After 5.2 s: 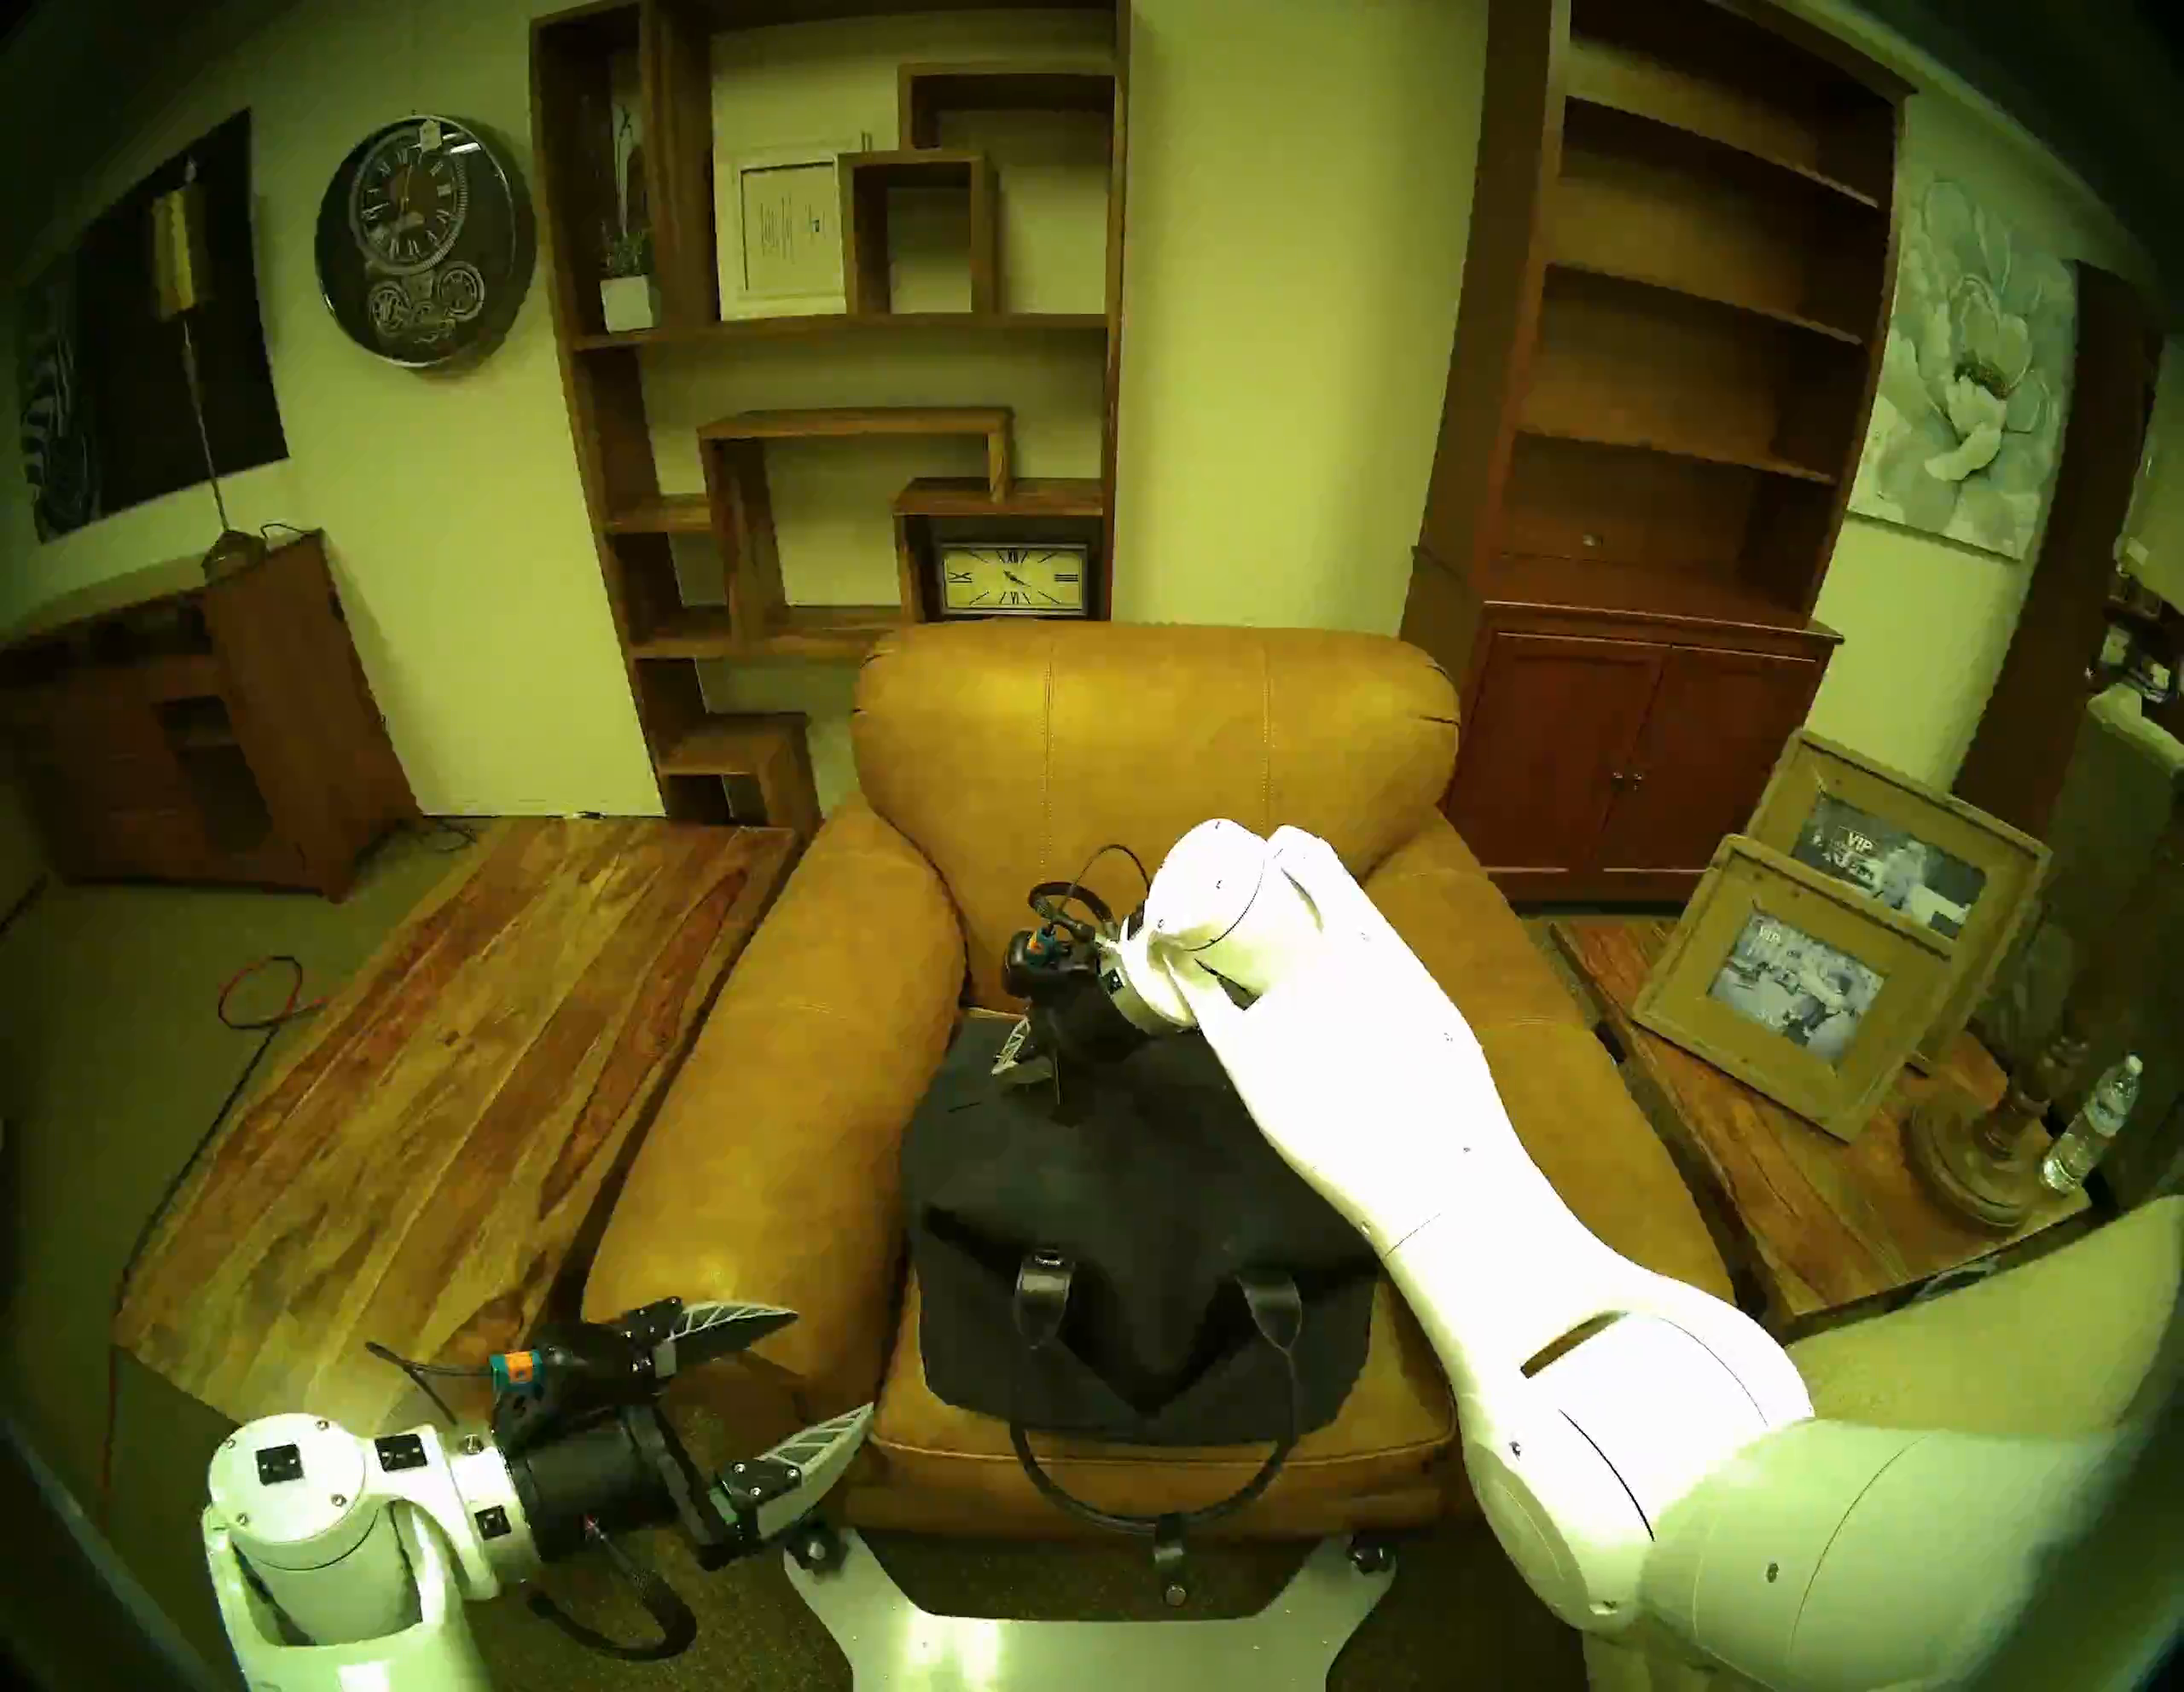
robot's right gripper: (996, 1071)/(996, 1074) (952, 1078)/(951, 1081) (914, 1084)/(914, 1087) (890, 1091)/(889, 1094) (873, 1106)/(873, 1109) (864, 1115)/(863, 1118) (861, 1126)/(861, 1129) (859, 1132)/(858, 1135) (852, 1150)/(852, 1153) (848, 1021)/(833, 1106) (938, 953)/(927, 1032)

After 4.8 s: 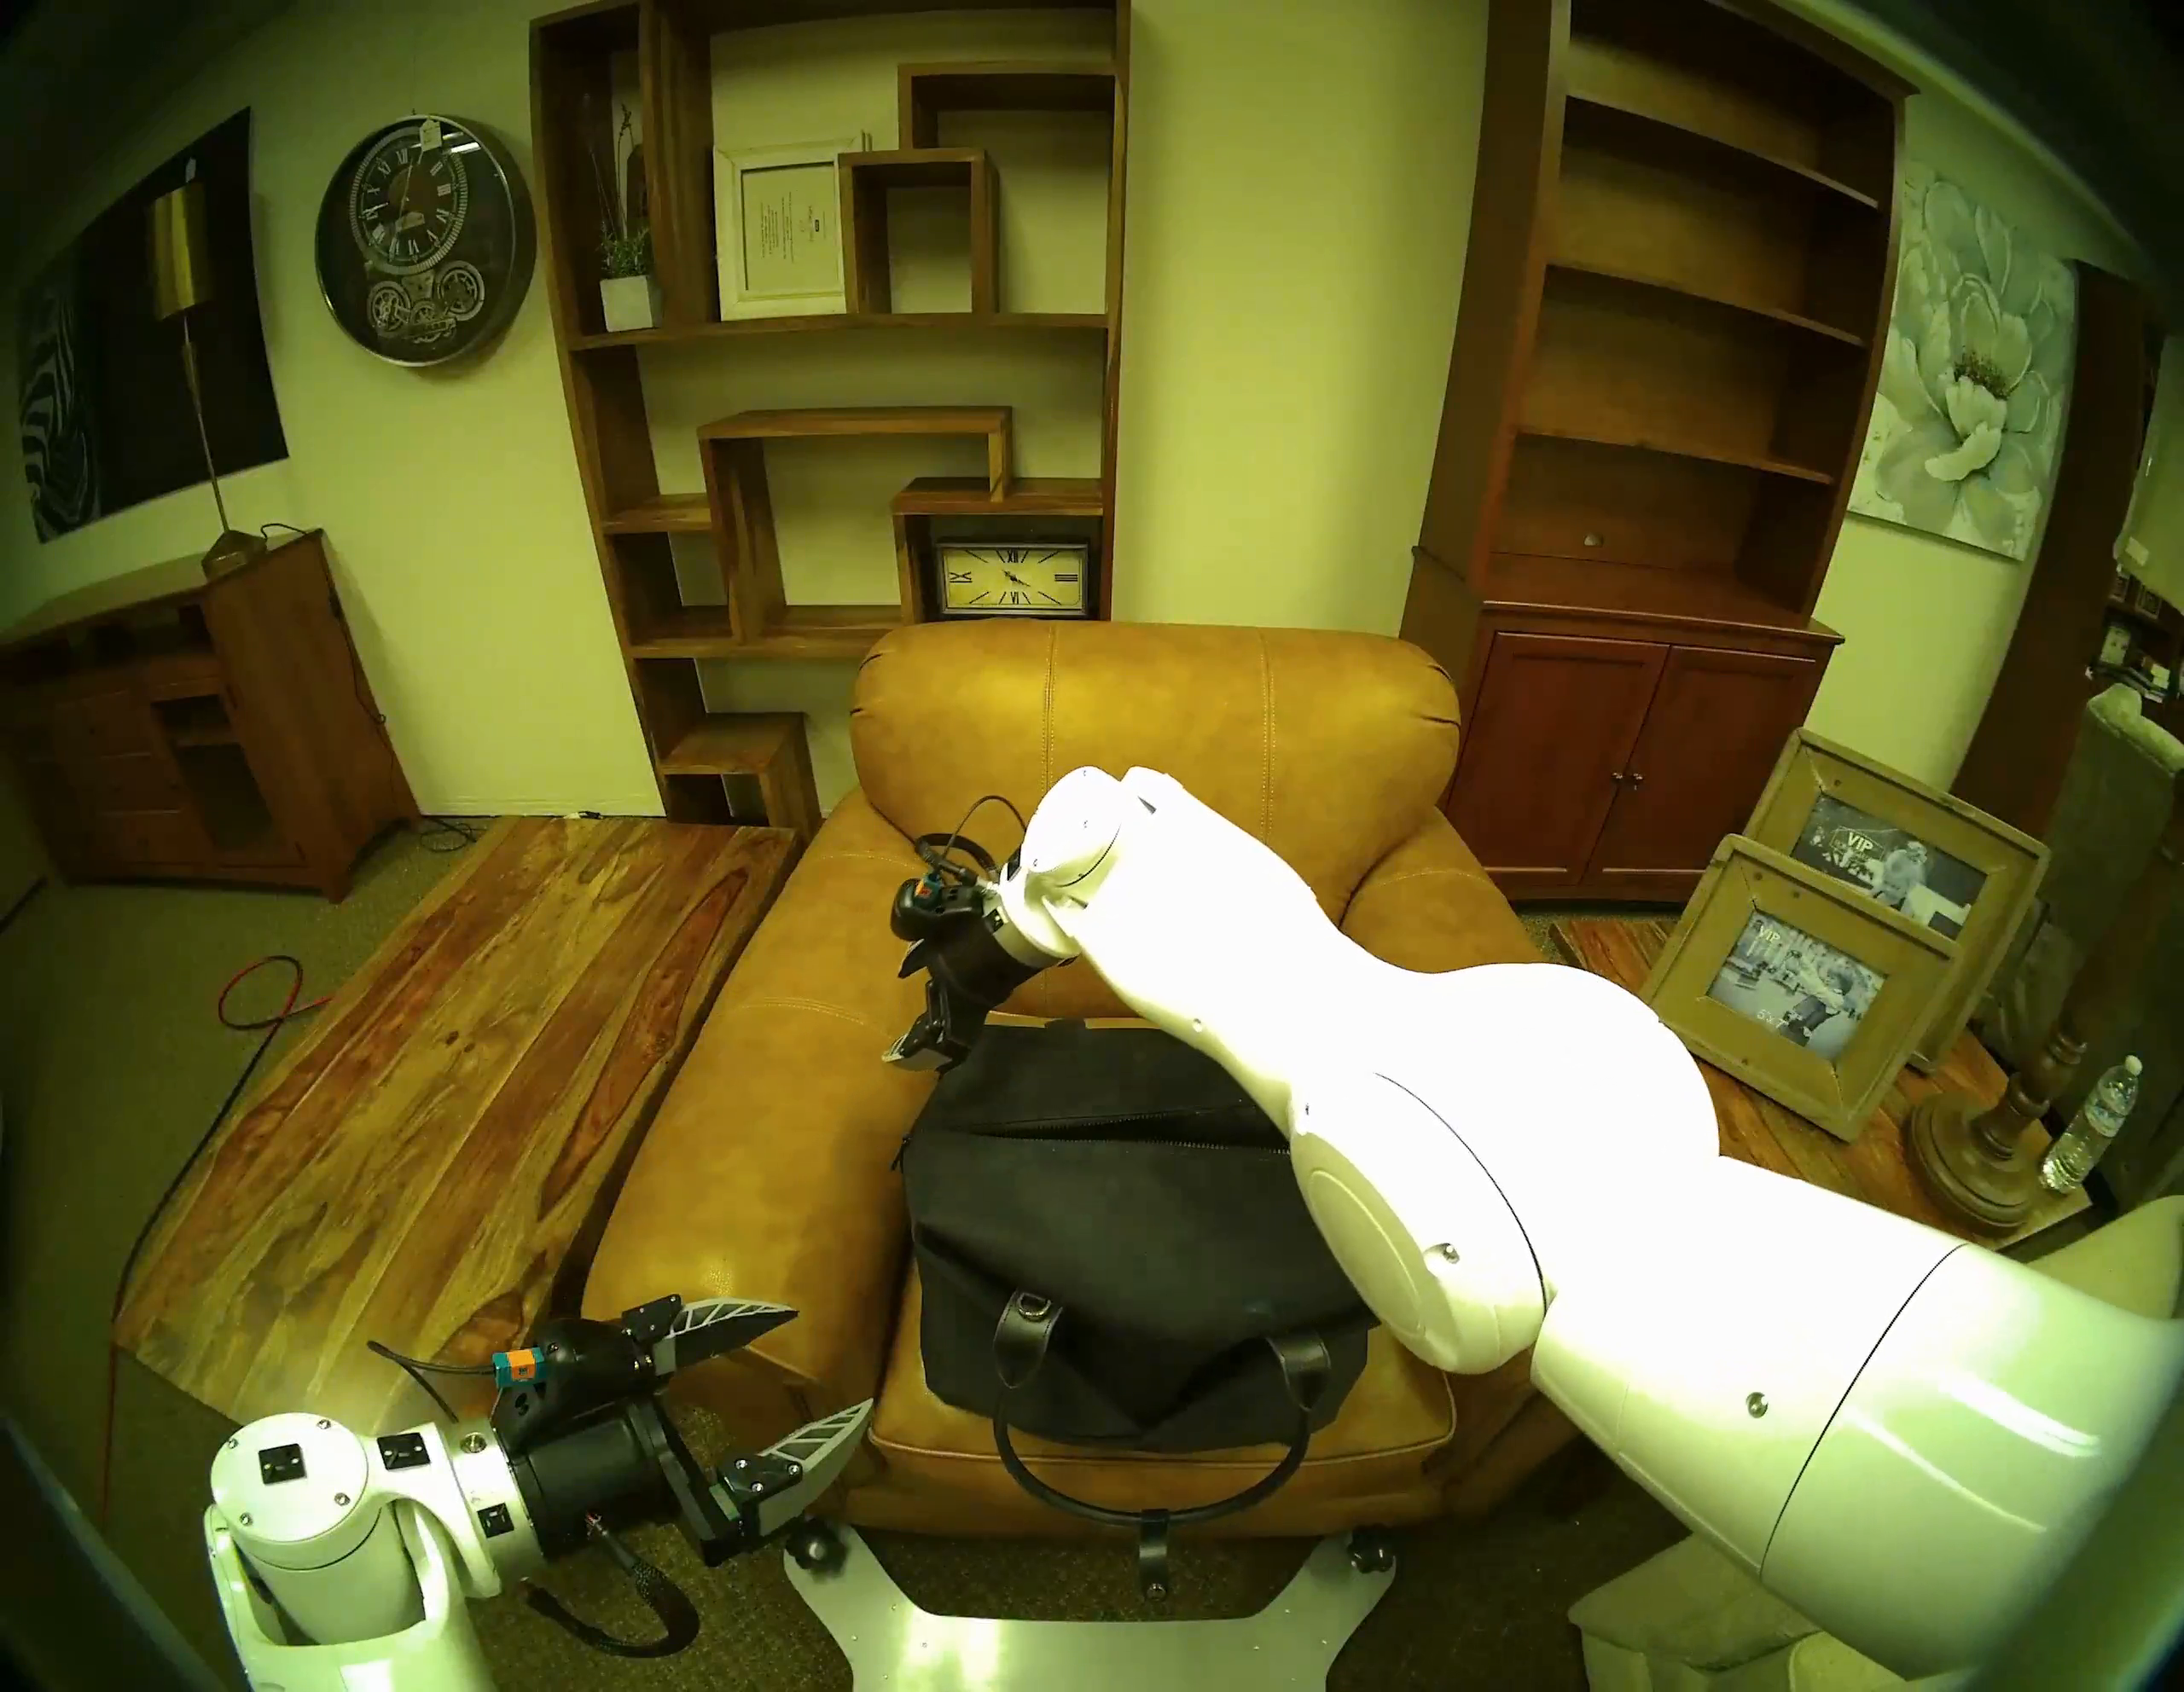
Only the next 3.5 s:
robot's right gripper: (895, 979)/(883, 1060) (1013, 954)/(1003, 1028) (1127, 963)/(1122, 1033) (1235, 1000)/(1230, 1066) (1307, 994)/(1303, 1061) (1328, 957)/(1325, 1030) (1324, 951)/(1318, 1028) (1320, 962)/(1311, 1044)

